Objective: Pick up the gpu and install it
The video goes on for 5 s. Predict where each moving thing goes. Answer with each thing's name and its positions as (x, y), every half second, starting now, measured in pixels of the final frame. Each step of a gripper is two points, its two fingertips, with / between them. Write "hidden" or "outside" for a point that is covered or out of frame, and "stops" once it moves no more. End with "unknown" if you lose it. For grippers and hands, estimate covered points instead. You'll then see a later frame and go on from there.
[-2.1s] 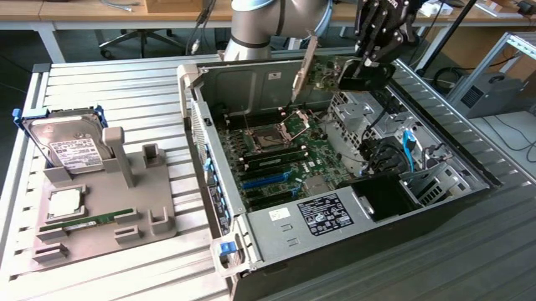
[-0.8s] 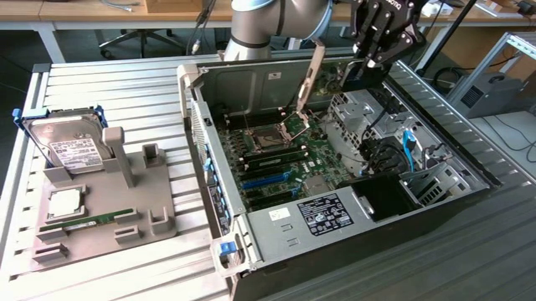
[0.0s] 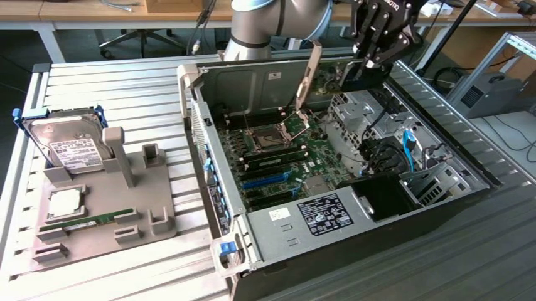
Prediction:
green graphics card with black cooler: (344, 77) (342, 77) (336, 78) (330, 78) (325, 78) (321, 79) (318, 82) (316, 84) (315, 86) (314, 88) (313, 92)
black robot gripper: (372, 68)/(368, 63) (369, 69)/(366, 64) (364, 69)/(360, 64) (358, 69)/(354, 64) (353, 70)/(349, 65) (348, 70)/(345, 65) (345, 73)/(341, 68) (342, 76)/(339, 71) (341, 77)/(339, 72) (340, 80)/(338, 75) (338, 84)/(336, 79)

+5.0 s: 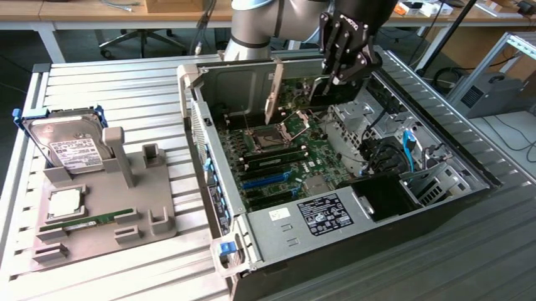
green graphics card with black cooler: (313, 92) (312, 96) (311, 99) (310, 101) (310, 101) (309, 102) (309, 103) (308, 104) (307, 105) (305, 106) (303, 107)
black robot gripper: (338, 84)/(336, 79) (337, 88)/(334, 83) (336, 91)/(333, 86) (335, 93)/(332, 88) (334, 94)/(332, 89) (334, 95)/(331, 90) (333, 96)/(331, 91) (333, 96)/(330, 91) (331, 97)/(329, 92) (329, 98)/(326, 93) (327, 100)/(324, 95)

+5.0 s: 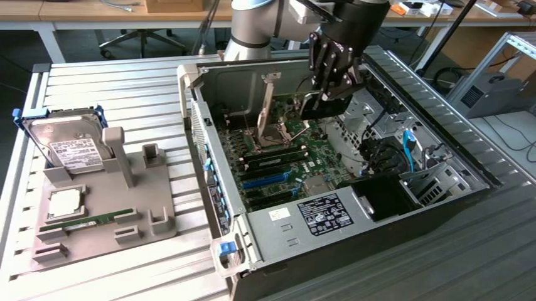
green graphics card with black cooler: (303, 107) (301, 112) (300, 115) (300, 116) (300, 117) (299, 118) (299, 118) (298, 119) (296, 120) stops
black robot gripper: (327, 100)/(324, 95) (325, 105)/(322, 100) (324, 108)/(321, 103) (323, 110)/(321, 105) (323, 110)/(320, 105) (322, 111)/(320, 106) (322, 112)/(319, 107) (321, 112)/(319, 107) (319, 113)/(317, 108) (317, 114)/(315, 109) (316, 116)/(313, 111)

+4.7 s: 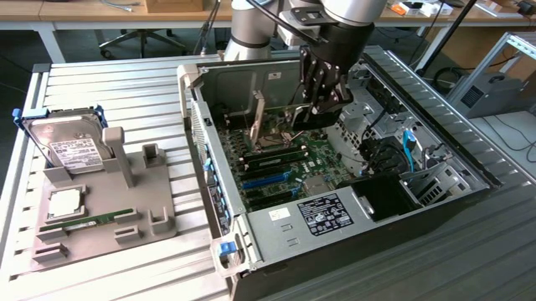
green graphics card with black cooler: (293, 120) (292, 122) (290, 124) (290, 126) (288, 130) (287, 133) (286, 135) stops
black robot gripper: (317, 115)/(314, 110) (315, 117)/(312, 112) (314, 118)/(311, 113) (313, 120)/(311, 115) (311, 124)/(309, 119) (310, 126)/(308, 121) (309, 128)/(307, 123) (308, 128)/(305, 123) stops

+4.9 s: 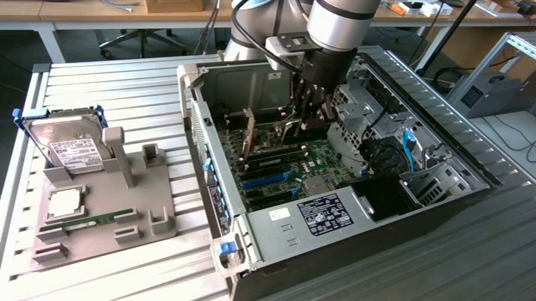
green graphics card with black cooler: (283, 136) (285, 139) (286, 142) (287, 144) (286, 145) (286, 147) (285, 149) stops
black robot gripper: (305, 130)/(302, 125) (308, 134)/(305, 129) (309, 136)/(307, 131) (310, 138)/(307, 133) (309, 140)/(306, 135) (308, 142)/(305, 137) (307, 144)/(304, 139) stops

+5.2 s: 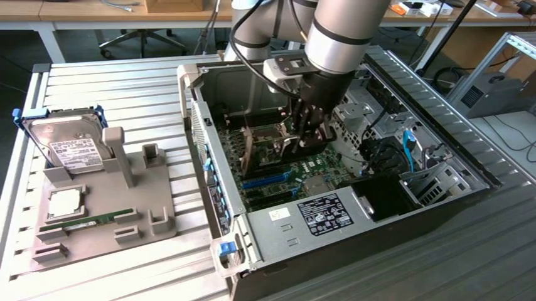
green graphics card with black cooler: (281, 150) (279, 153) (277, 156) (275, 158) (273, 158) (272, 159) (270, 160) (269, 161) stops
black robot gripper: (303, 146)/(301, 141) (301, 149)/(298, 144) (299, 152)/(296, 147) (296, 155)/(294, 150) (295, 156)/(293, 151) (294, 157)/(291, 152) (292, 158)/(290, 153) (290, 159)/(288, 154) stops

